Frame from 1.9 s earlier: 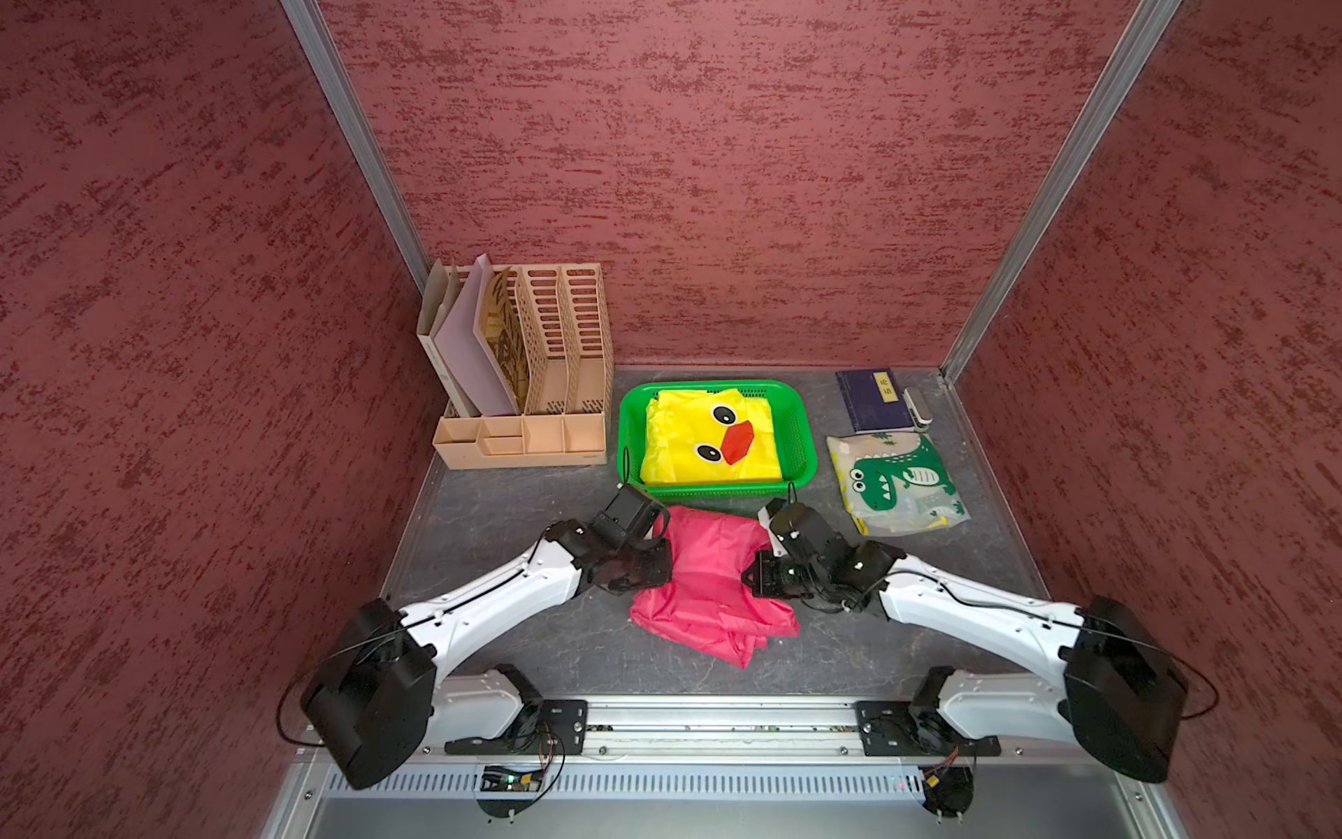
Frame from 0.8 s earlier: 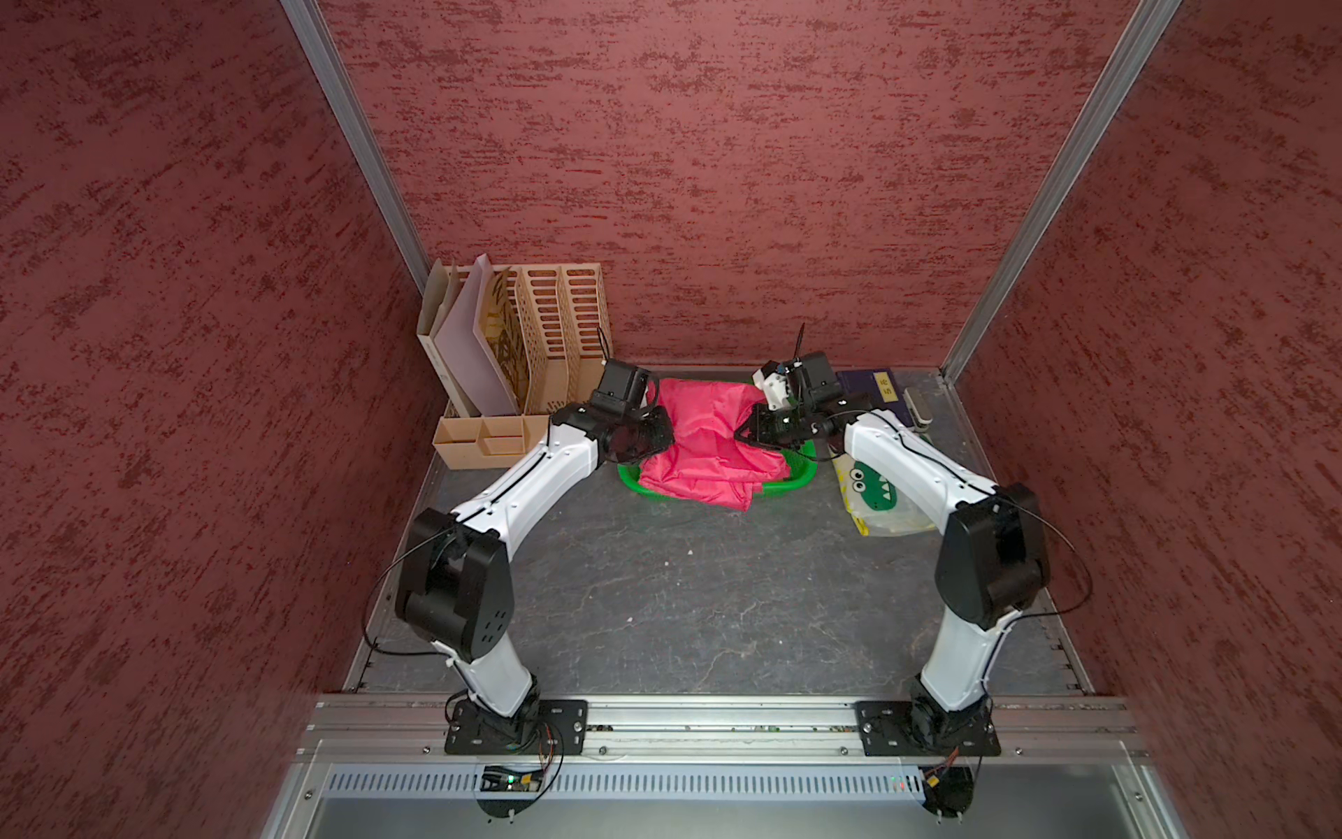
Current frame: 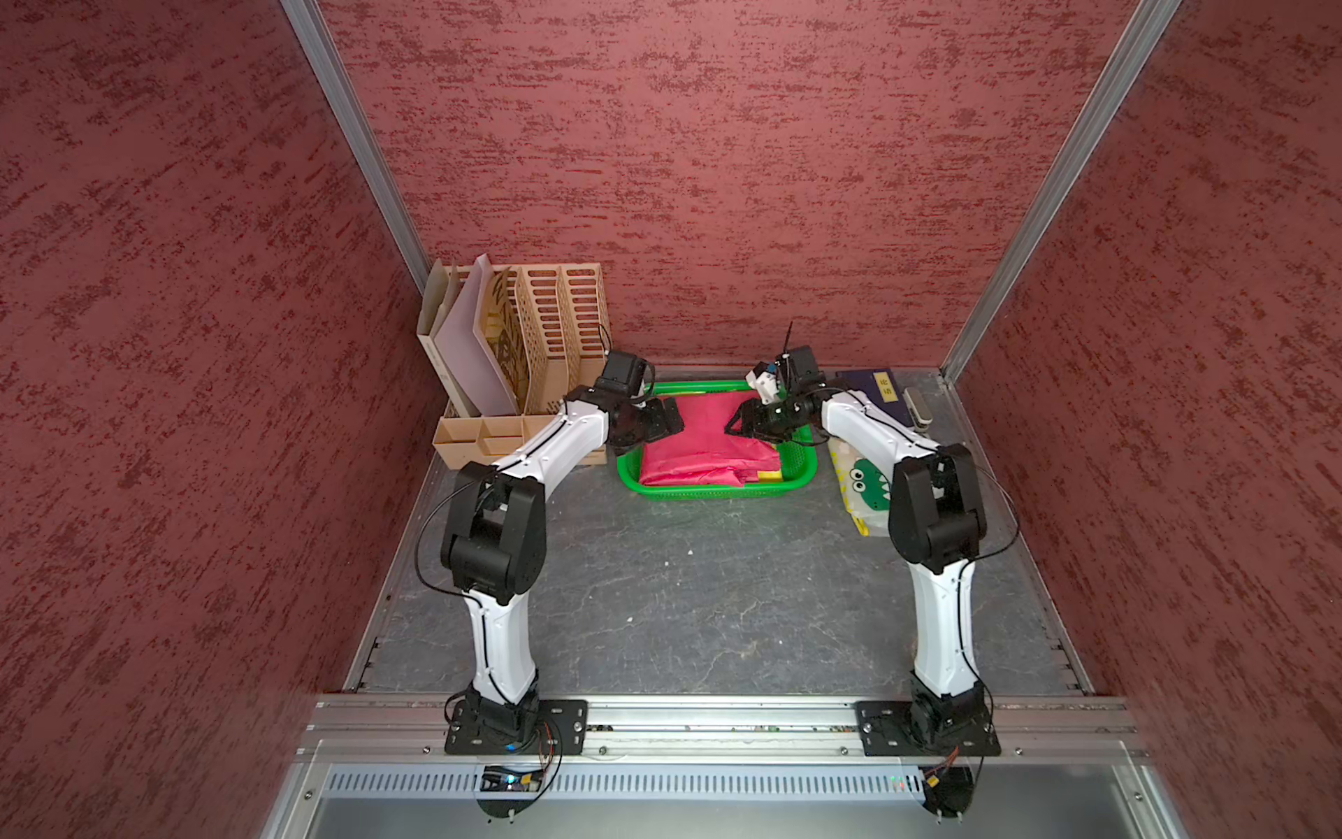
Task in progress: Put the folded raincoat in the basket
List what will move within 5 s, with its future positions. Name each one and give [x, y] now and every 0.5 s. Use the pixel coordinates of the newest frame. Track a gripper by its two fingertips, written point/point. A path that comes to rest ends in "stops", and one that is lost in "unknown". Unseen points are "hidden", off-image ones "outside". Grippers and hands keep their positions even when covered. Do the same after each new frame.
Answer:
dinosaur-print folded raincoat: [895, 482] [895, 482] [895, 482] [895, 482] [895, 482] [895, 482] [895, 482] [895, 482] [897, 484] [896, 501] [874, 534]
robot's left gripper: [640, 440]/[682, 423] [632, 381]/[680, 366] [656, 451]/[697, 434] [661, 453]/[697, 435] [659, 406]/[704, 391] [651, 462]/[696, 449] [662, 482]/[706, 472] [667, 487]/[710, 477] [669, 493]/[712, 482] [664, 504]/[706, 493] [658, 516]/[700, 505]
robot's right gripper: [730, 427]/[747, 432] [767, 373]/[791, 377] [729, 459]/[742, 462] [724, 471]/[739, 474] [774, 400]/[799, 400] [866, 459]/[893, 473] [864, 477]/[892, 489] [885, 455]/[891, 456] [883, 464]/[886, 465] [879, 493]/[883, 494] [864, 540]/[870, 542]

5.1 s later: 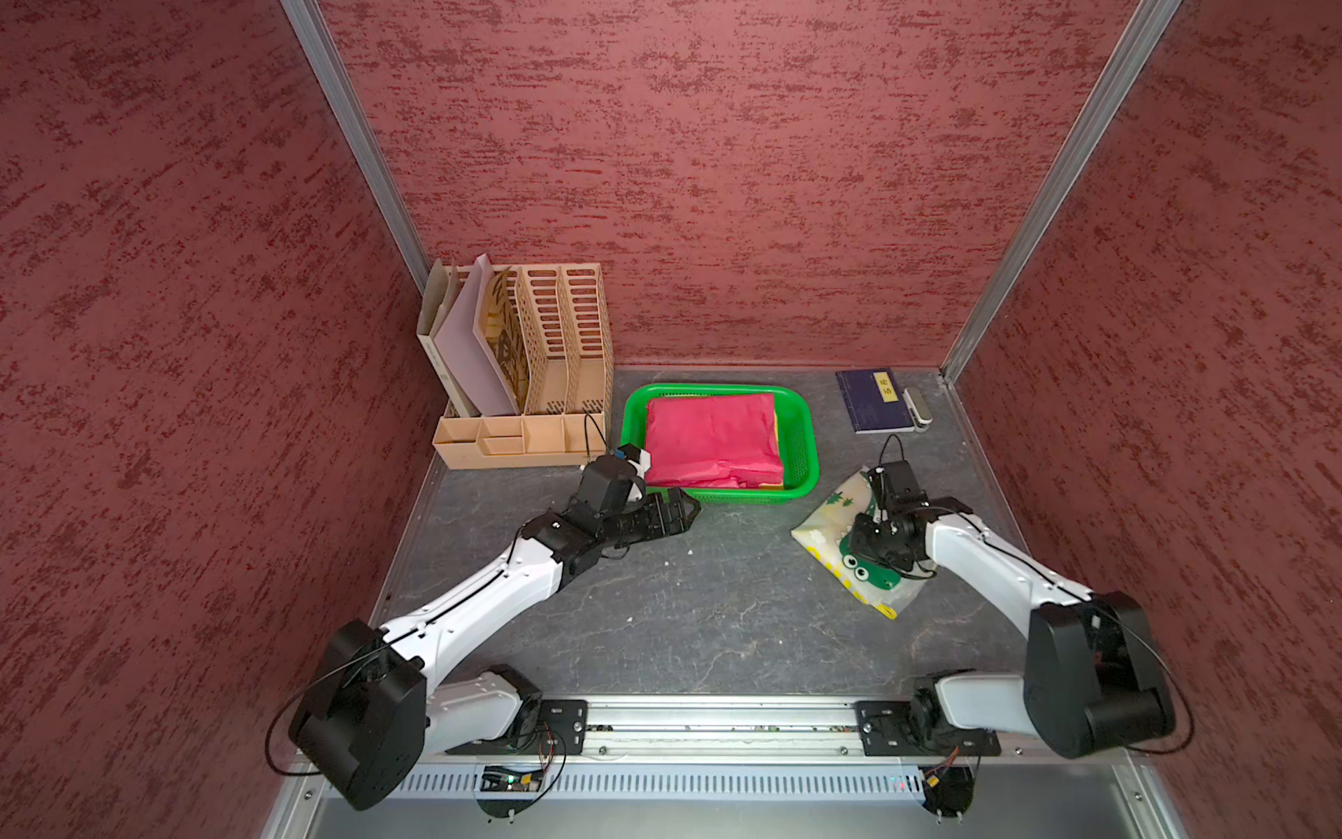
dinosaur-print folded raincoat: [868, 541] [864, 547] [863, 550] [842, 557] [767, 581] [767, 581] [767, 581] [765, 579] [760, 584] [754, 585] [752, 576]
robot's left gripper: [657, 517]/[699, 507] [651, 523]/[693, 513] [648, 533]/[692, 523] [632, 542]/[678, 532] [628, 546]/[674, 537] [662, 577]/[705, 570] [691, 590]/[734, 585] [701, 586]/[740, 582] [701, 586]/[721, 583] [710, 576]/[714, 575] [704, 569]/[708, 568]
robot's right gripper: [861, 550]/[866, 552] [858, 561]/[865, 564] [865, 561]/[866, 561] [828, 572]/[829, 572] [734, 574]/[734, 574] [807, 537]/[840, 545] [816, 562]/[849, 571] [784, 554]/[815, 567] [788, 569]/[799, 573] [786, 577]/[792, 578] [785, 564]/[790, 566]

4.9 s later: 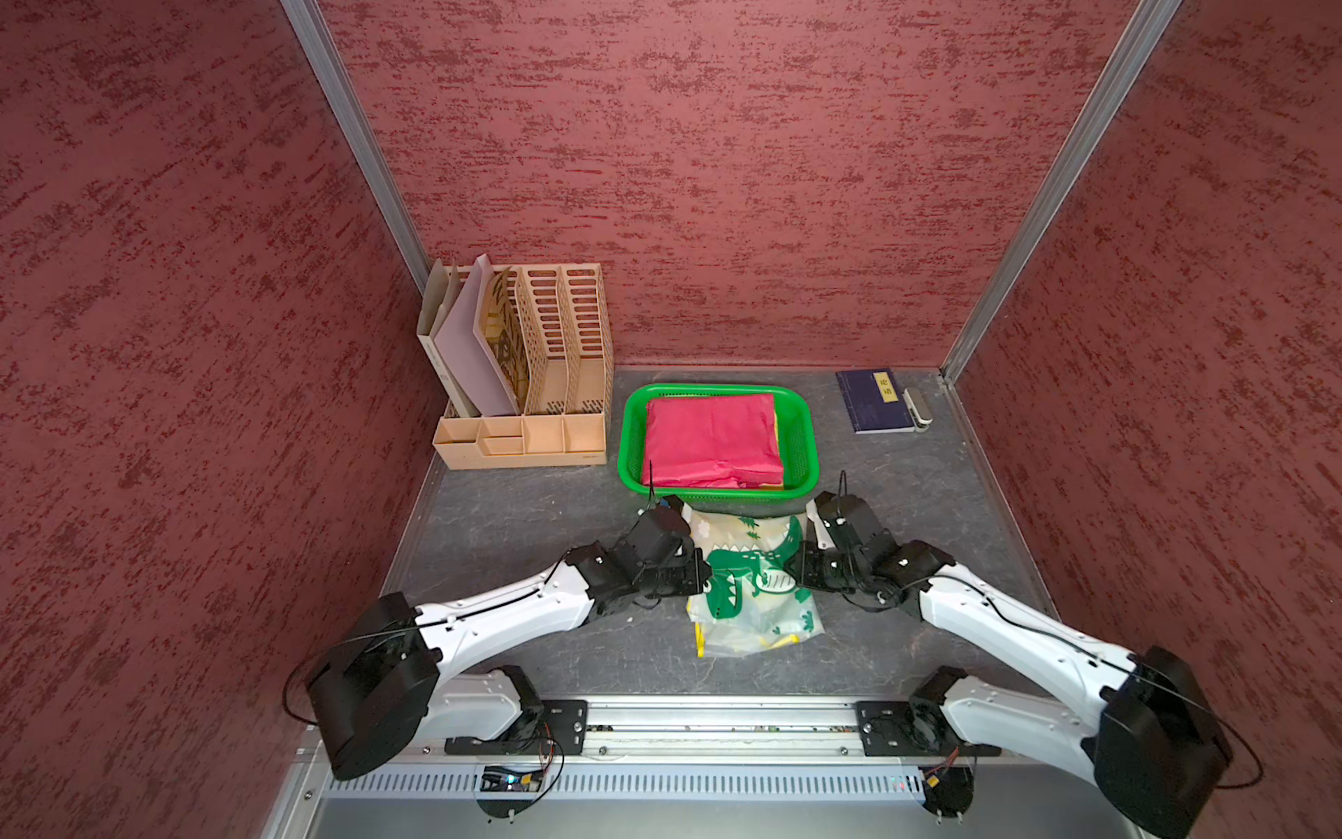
dinosaur-print folded raincoat: [753, 581] [751, 555] [734, 506] [681, 423] [683, 421] [698, 436] stops
robot's left gripper: [705, 572]/[709, 571] [701, 556]/[704, 556] [693, 521]/[697, 521] [644, 433]/[648, 433] [647, 419]/[650, 419] [665, 430]/[671, 429] [637, 410]/[683, 402] [633, 383]/[680, 372] [660, 422]/[697, 404] [662, 425]/[699, 408] [608, 396]/[658, 389]
robot's right gripper: [785, 568]/[790, 569] [778, 539]/[784, 539] [754, 489]/[760, 490] [698, 404]/[703, 405] [704, 405]/[708, 407] [730, 425]/[735, 427] [732, 437]/[753, 443] [746, 381]/[767, 386] [724, 446]/[740, 451] [722, 442]/[745, 447] [778, 422]/[827, 418]

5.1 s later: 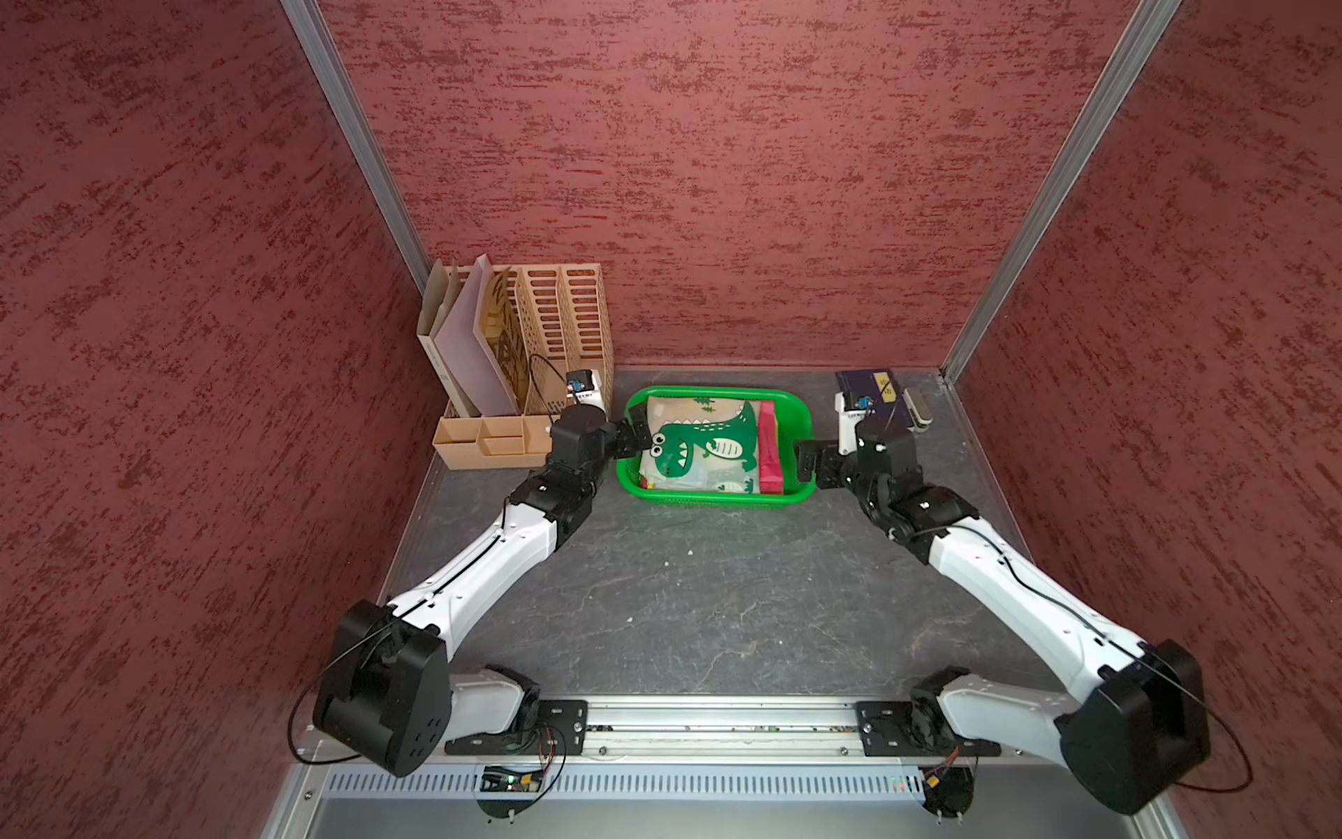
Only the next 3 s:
robot's left gripper: [592, 413]/[643, 406] [524, 482]/[579, 471] [504, 498]/[558, 486] [517, 462]/[569, 457] stops
robot's right gripper: [797, 443]/[849, 441] [870, 470]/[929, 476] [865, 474]/[919, 481] [865, 468]/[918, 474] stops

